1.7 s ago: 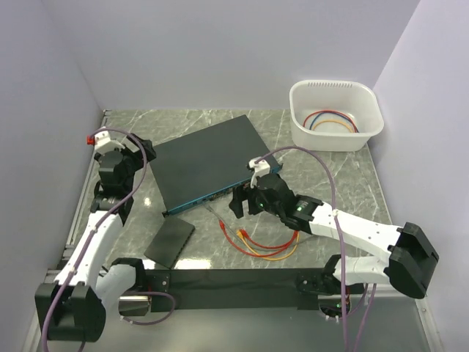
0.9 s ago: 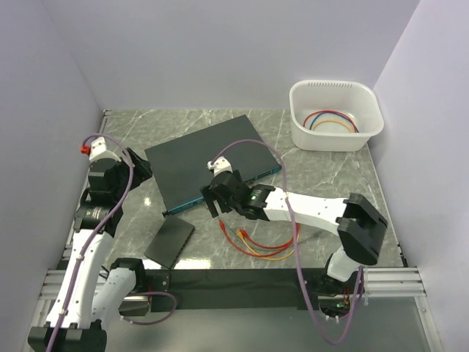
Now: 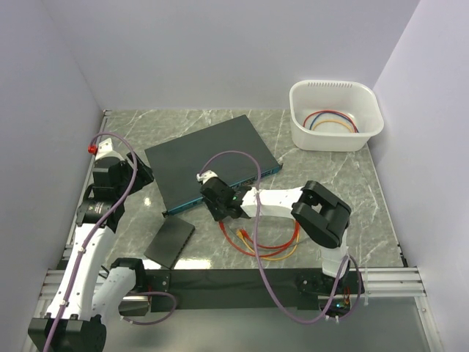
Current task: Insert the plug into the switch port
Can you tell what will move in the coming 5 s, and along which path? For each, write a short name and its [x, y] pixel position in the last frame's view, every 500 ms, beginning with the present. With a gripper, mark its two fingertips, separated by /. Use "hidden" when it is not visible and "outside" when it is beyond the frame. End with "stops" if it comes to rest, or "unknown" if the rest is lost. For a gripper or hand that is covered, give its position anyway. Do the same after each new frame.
red ethernet cable: [265, 239] [266, 242] [267, 246] stops
yellow ethernet cable: [276, 238] [276, 234] [277, 234] [277, 234] [276, 232] [276, 232] [276, 230] stops
robot's left gripper: [132, 179]/[149, 170] [136, 174]/[152, 167] [176, 177]/[184, 174] [201, 186]/[206, 186] [210, 190]/[212, 190] [213, 192]/[214, 192] [215, 196]/[215, 197] [217, 194]/[218, 196] [201, 176]/[208, 178] [204, 181]/[210, 181] [205, 184]/[211, 184]
robot's right gripper: [215, 214]/[216, 213] [217, 209]/[217, 209] [219, 217]/[219, 217] [219, 214]/[219, 214] [218, 211]/[218, 211] [215, 217]/[222, 204] [212, 214]/[216, 201] [212, 209]/[212, 208] [214, 199]/[215, 198] [217, 193]/[218, 192] [215, 195]/[216, 194]

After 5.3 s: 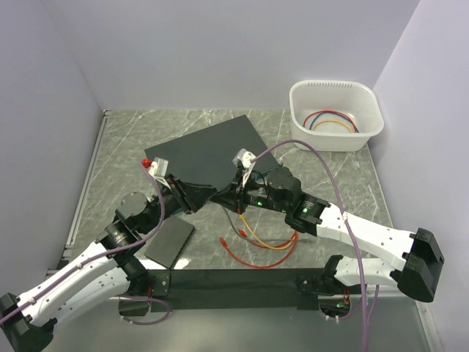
robot's left gripper: [211, 186]/[215, 187] [211, 187]/[213, 189] [212, 189]/[212, 189] [205, 183]/[205, 183] [203, 185]/[203, 185] [202, 185]/[202, 185] stops
robot's right gripper: [212, 197]/[213, 196] [210, 201]/[211, 200] [208, 205]/[210, 199] [206, 197]/[216, 185] [207, 198]/[213, 190] [204, 199]/[210, 193] [202, 201]/[207, 195] [202, 202]/[205, 199] stops

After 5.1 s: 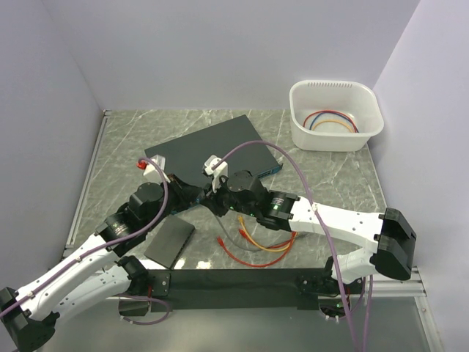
gray ethernet cable: [250, 235] [246, 245] [241, 260] [236, 262] [234, 262] [232, 262] [231, 262] stops
red ethernet cable: [264, 248] [264, 249] [263, 250] [262, 252] [261, 253] [261, 254] stops
robot's left gripper: [199, 188]/[201, 188] [168, 196]/[186, 185] [153, 213]/[168, 198] [161, 221]/[173, 206] [164, 221]/[175, 207] [164, 221]/[175, 207] [163, 220]/[174, 207] stops
robot's right gripper: [201, 201]/[202, 199] [200, 223]/[202, 221] [196, 256]/[197, 254] [192, 259]/[193, 257] [188, 258]/[190, 256] [189, 257]/[190, 255] [187, 257]/[188, 255] stops

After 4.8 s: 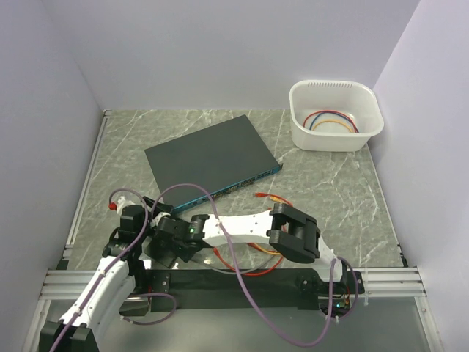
small black switch box: [167, 241] [167, 241] [164, 238] [164, 232] stops
red ethernet cable: [258, 255] [258, 256] [258, 257] [257, 258] [256, 259] [256, 259] [256, 259] [257, 258] [258, 251] [259, 240] [259, 240]
robot's left gripper: [162, 221]/[172, 207] [161, 220]/[170, 206] [161, 217]/[171, 204] [167, 215]/[176, 202] [166, 218]/[176, 204] [163, 213]/[174, 199] [161, 208]/[173, 195] [161, 208]/[173, 195] [164, 206]/[176, 194] [188, 203]/[199, 199] [184, 207]/[197, 200]
robot's right gripper: [184, 255]/[186, 253] [183, 255]/[184, 253] [180, 251]/[181, 250] [167, 236]/[174, 229] [193, 222]/[205, 215] [210, 234]/[219, 228] [211, 250]/[218, 245] [212, 254]/[216, 251] [219, 253]/[220, 252] [213, 243]/[214, 242] [213, 241]/[214, 240]

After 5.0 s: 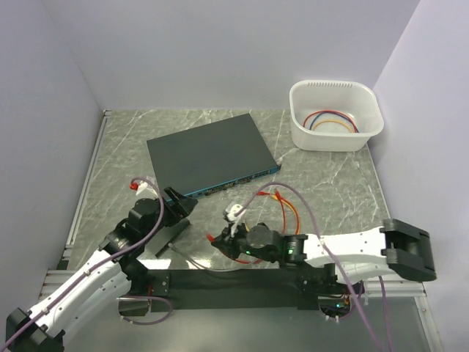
red ethernet cable: [259, 240] [248, 244] [239, 248] [236, 248] [235, 248] stops
robot's left gripper: [182, 208]/[195, 200] [154, 216]/[169, 200] [149, 218]/[162, 200] [153, 215]/[165, 199] [158, 210]/[170, 196] stops
robot's right gripper: [212, 241]/[213, 240] [196, 242]/[197, 241] [190, 247]/[191, 246] [190, 240]/[191, 239] [187, 240]/[188, 239] [187, 241]/[188, 240] [187, 245]/[188, 244] [186, 245]/[187, 244] [184, 246]/[185, 245] [185, 246]/[186, 245] [183, 241]/[184, 239]

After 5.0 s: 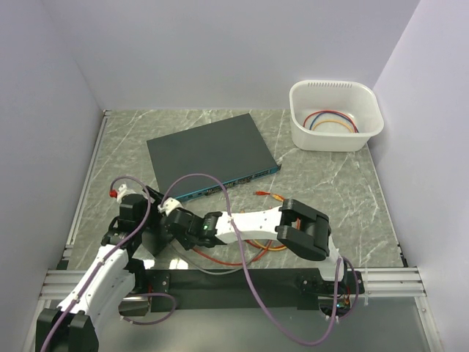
small black switch box: [158, 230] [157, 230] [155, 229] [152, 227] [152, 226] [152, 226] [152, 226] [152, 226] [151, 224] [150, 217] [150, 214]
gray ethernet cable: [220, 259] [218, 258] [216, 257] [214, 257] [213, 256] [213, 256] [213, 256] [213, 257] [213, 253] [214, 242] [214, 239]
red ethernet cable: [232, 246] [232, 244] [229, 245] [227, 245] [226, 246] [226, 246] [226, 245] [225, 246] [225, 244] [226, 236] [226, 232]
robot's left gripper: [159, 212]/[171, 198] [159, 212]/[171, 199] [157, 212]/[169, 199] [150, 213]/[163, 198] [141, 208]/[155, 191] [149, 208]/[161, 192] [154, 205]/[166, 190] [153, 206]/[164, 190] [153, 205]/[165, 189] [152, 201]/[164, 186] [155, 200]/[167, 185]
robot's right gripper: [183, 240]/[184, 239] [182, 238]/[183, 237] [179, 238]/[180, 237] [175, 237]/[176, 236] [174, 238]/[176, 237] [175, 238]/[176, 237] [175, 237]/[176, 236] [174, 237]/[176, 236] [175, 234]/[176, 234] [176, 220]/[178, 219] [171, 216]/[172, 214]

